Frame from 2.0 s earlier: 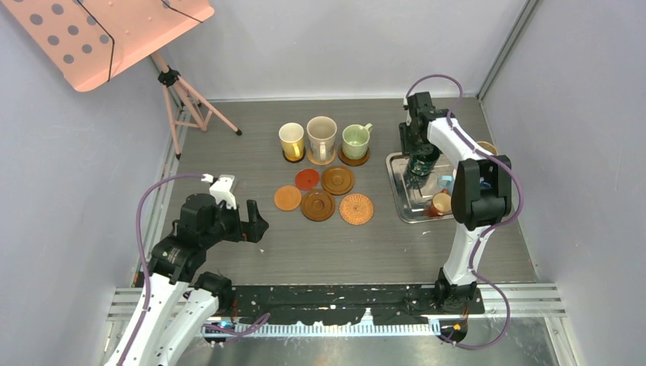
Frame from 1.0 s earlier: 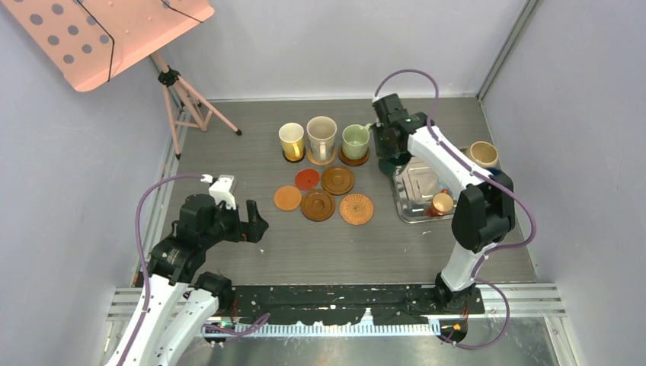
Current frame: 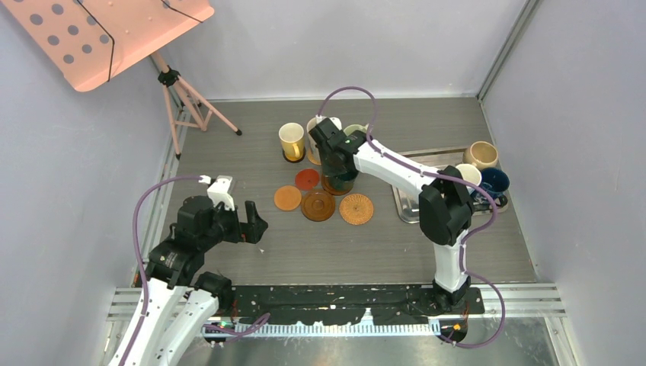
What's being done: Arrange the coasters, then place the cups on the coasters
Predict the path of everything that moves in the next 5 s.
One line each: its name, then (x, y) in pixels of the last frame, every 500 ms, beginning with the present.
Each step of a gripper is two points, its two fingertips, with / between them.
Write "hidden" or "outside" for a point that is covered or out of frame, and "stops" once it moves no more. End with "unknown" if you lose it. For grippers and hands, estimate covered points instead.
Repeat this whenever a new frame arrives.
small orange cup: hidden hidden hidden hidden (440, 204) (440, 204) (440, 204) (438, 202) (433, 197) (427, 192) hidden
robot's right gripper: (331, 172)/(332, 172) (328, 172)/(330, 171) (326, 171)/(329, 170) (326, 172)/(331, 171) (344, 162)/(352, 160) (414, 187)/(424, 188) (434, 198)/(447, 202) (432, 197)/(444, 202) (432, 198)/(433, 198) (424, 188)/(425, 188) (368, 180)/(369, 180)

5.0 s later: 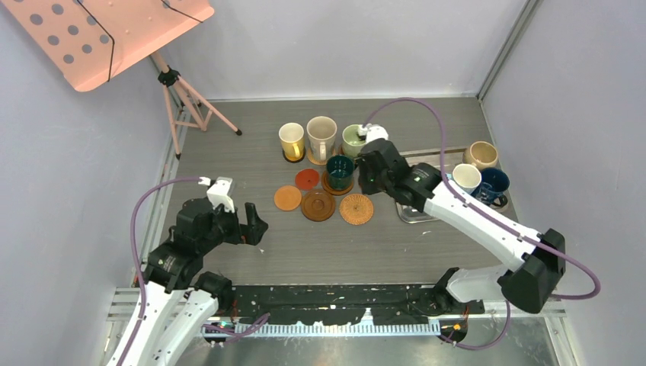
robot's left gripper: (238, 219)/(267, 224) (234, 218)/(263, 222) (231, 217)/(261, 221) (231, 217)/(260, 221) (231, 217)/(260, 221) (231, 218)/(261, 221) (231, 218)/(261, 221) (231, 218)/(261, 221) (229, 217)/(258, 221) stops
robot's right gripper: (362, 180)/(363, 179) (304, 183)/(305, 182) (291, 176)/(291, 175) (297, 173)/(297, 172) (301, 178)/(301, 177) (300, 179)/(301, 177) (300, 182)/(302, 176) (290, 179)/(293, 173) (281, 185)/(282, 184) (286, 199)/(286, 198) (281, 204)/(281, 204)

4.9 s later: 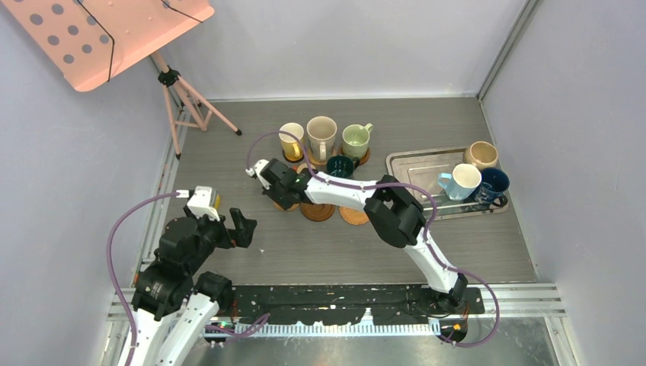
light blue mug: (462, 182) (462, 182) (462, 182) (462, 182) (462, 182) (462, 182) (460, 182) (458, 180) (444, 174) (400, 186) (365, 201)
robot's right gripper: (282, 203)/(282, 202) (279, 213)/(279, 212) (280, 201)/(285, 196) (346, 144)/(375, 143) (438, 144)/(465, 164) (474, 179)/(487, 200) (470, 181)/(478, 195) (476, 189)/(476, 190) (462, 175)/(463, 176) (420, 174)/(421, 174) (377, 192)/(377, 192)

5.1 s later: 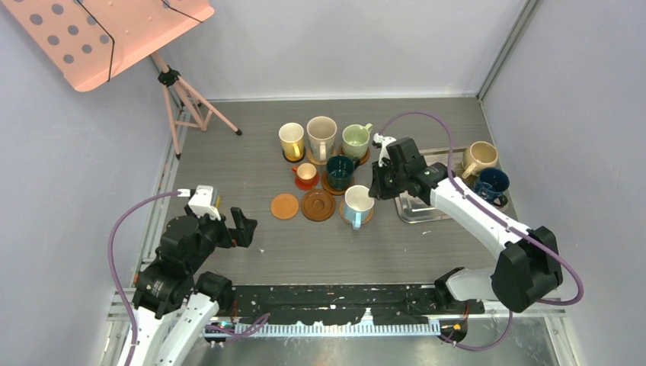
light blue mug: (358, 205) (355, 200) (355, 199) (355, 199) (355, 199) (355, 199) (355, 199) (355, 199) (355, 198) (351, 193) (304, 190)
robot's right gripper: (372, 193)/(372, 193) (368, 187)/(369, 187) (368, 188)/(369, 188) (361, 183)/(370, 180) (384, 157)/(399, 155) (457, 153)/(477, 158) (432, 161)/(448, 166) (373, 183)/(388, 183) (363, 194)/(370, 193) (367, 185)/(368, 185) (317, 180)/(317, 180)

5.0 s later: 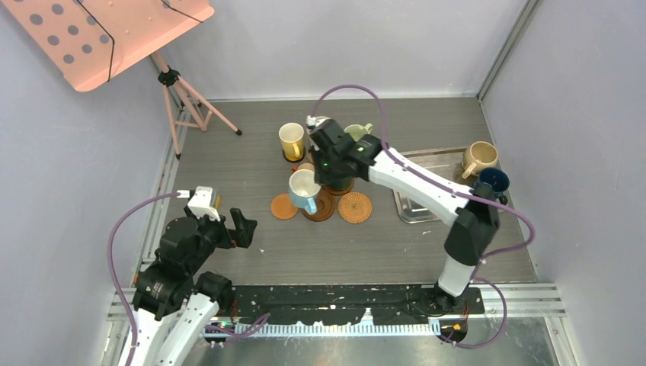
light blue mug: (305, 190) (283, 196) stops
round tan mug: (480, 158) (480, 158) (480, 158) (480, 158) (480, 158) (480, 158) (480, 158) (480, 158) (480, 158) (476, 159) (467, 155)
robot's right gripper: (317, 180)/(318, 180) (295, 185)/(296, 185) (295, 185)/(296, 184) (293, 185)/(294, 185) (283, 183)/(295, 178) (356, 132)/(373, 131) (443, 139)/(462, 141) (462, 148)/(480, 151) (458, 149)/(474, 150) (461, 148)/(466, 149) (455, 147)/(456, 147)

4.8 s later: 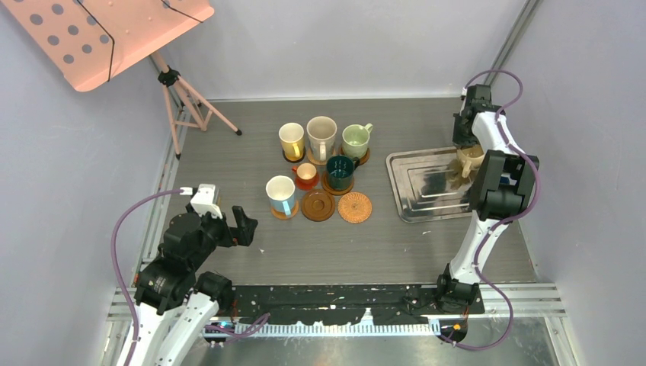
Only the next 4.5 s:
round tan mug: (473, 157) (456, 153) (419, 179) (378, 189) (338, 198) (321, 203) stops
robot's right gripper: (459, 147)/(460, 147) (442, 143)/(443, 143) (404, 170)/(405, 170) (355, 198)/(356, 197) (320, 195)/(321, 195) (307, 199)/(308, 199) (305, 201)/(306, 201) (304, 200)/(305, 200) (304, 200)/(306, 199) (299, 192)/(305, 189)

